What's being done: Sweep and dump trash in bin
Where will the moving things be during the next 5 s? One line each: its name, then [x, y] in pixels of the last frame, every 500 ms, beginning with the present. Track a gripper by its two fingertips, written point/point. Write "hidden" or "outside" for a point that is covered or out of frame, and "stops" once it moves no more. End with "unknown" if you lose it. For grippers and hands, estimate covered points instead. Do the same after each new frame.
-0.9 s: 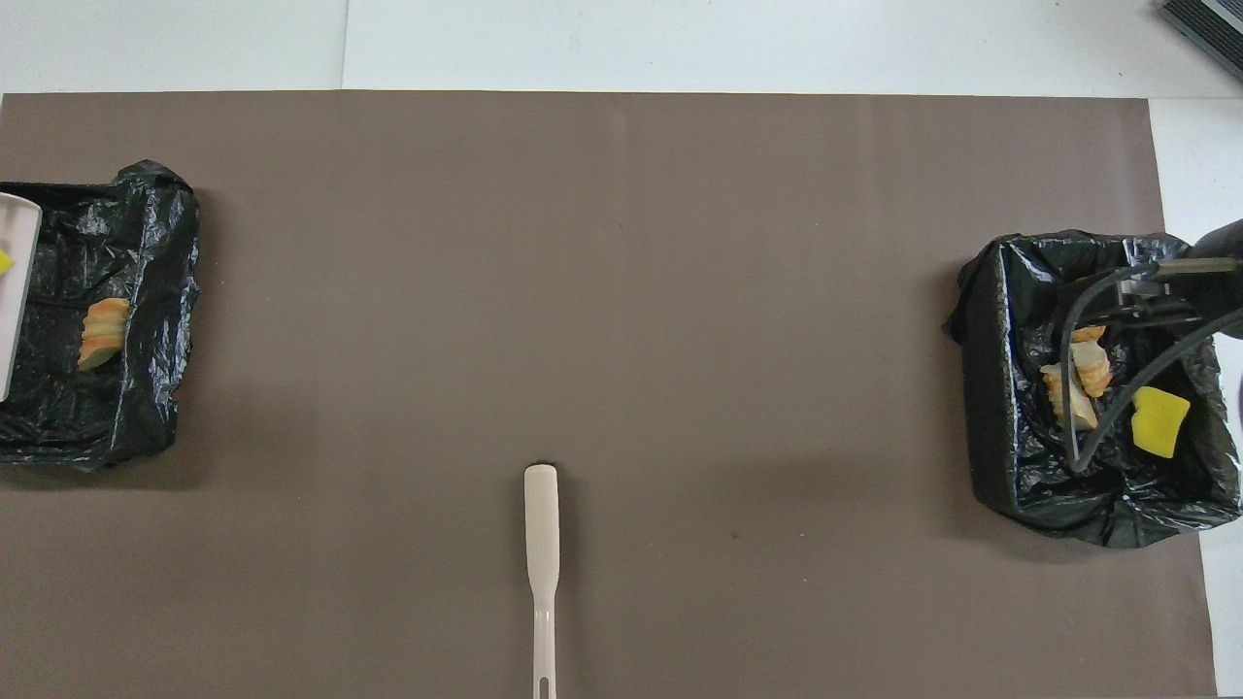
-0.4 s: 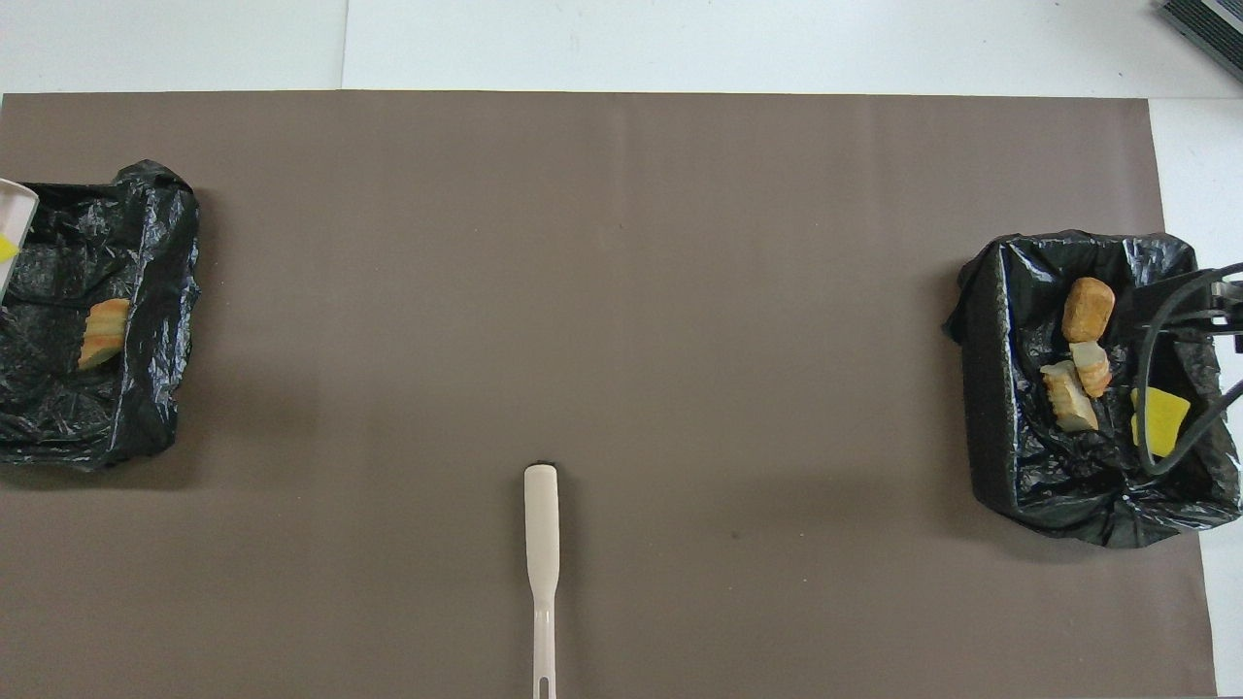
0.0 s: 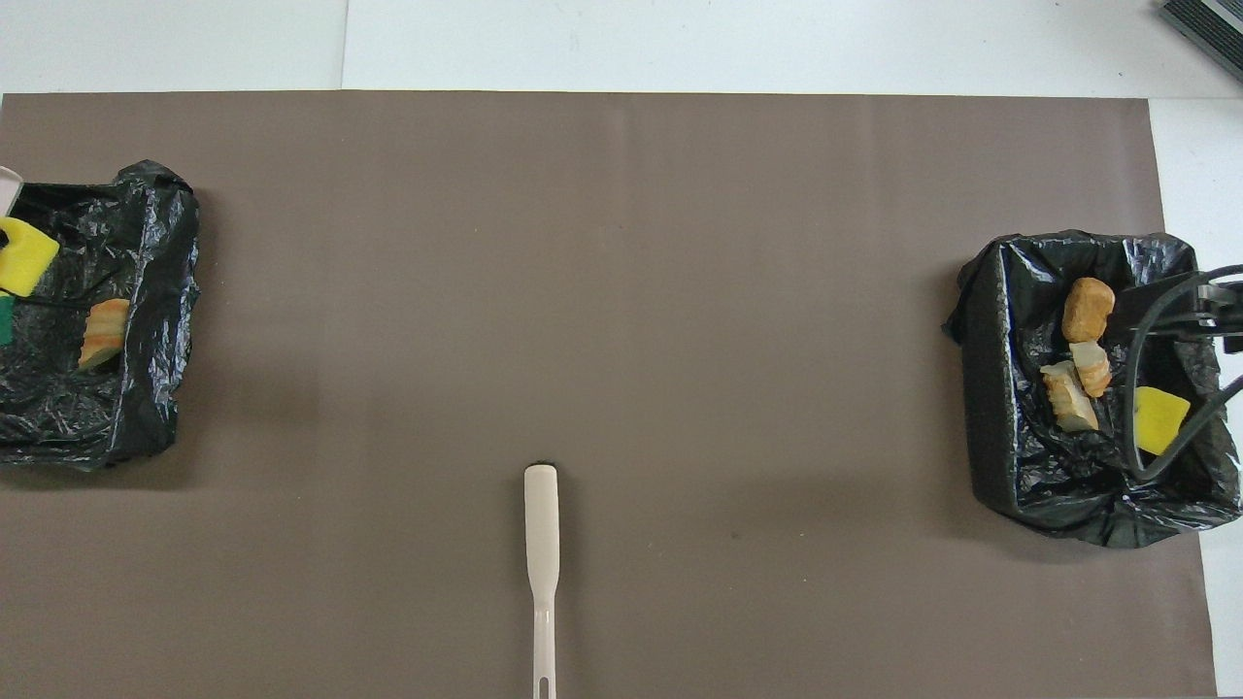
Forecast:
pale pink dustpan: [2, 194] [9, 211] [24, 252] [98, 246] [240, 233] [318, 240] [465, 249] [550, 254] [548, 265] stops
yellow and green sponge piece: [23, 254] [25, 229] hidden hidden [25, 229] hidden [25, 229] stops
yellow and green sponge piece: [2, 318] [43, 320] [43, 320] hidden hidden hidden hidden [43, 320] stops
robot's left gripper: outside outside outside outside [200, 345]/[172, 328] [424, 359]/[397, 350] [519, 347]/[495, 341] [532, 356]/[509, 351] [534, 364]/[511, 360] [544, 358]/[476, 346] [413, 317]/[334, 311]

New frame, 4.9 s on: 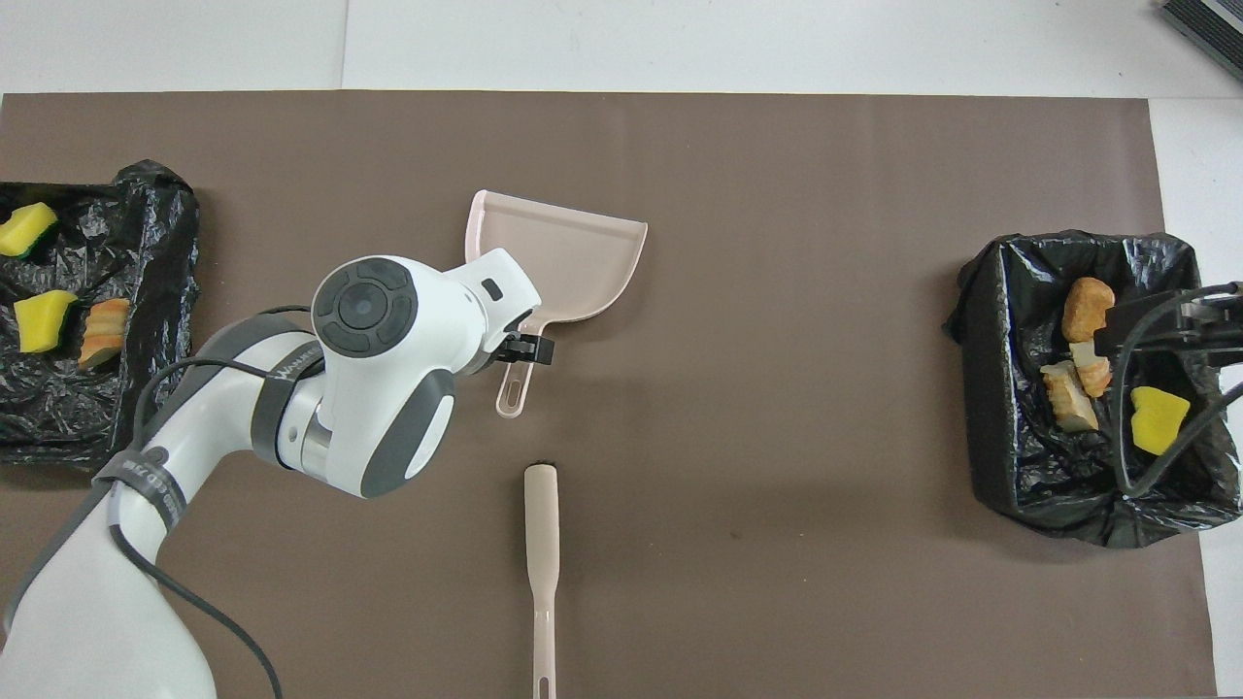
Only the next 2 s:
robot's left gripper: [452, 317]/[375, 312] [282, 321]/[194, 314] [202, 351]/[98, 342] [135, 342]/[18, 334] [141, 333]/[29, 325]

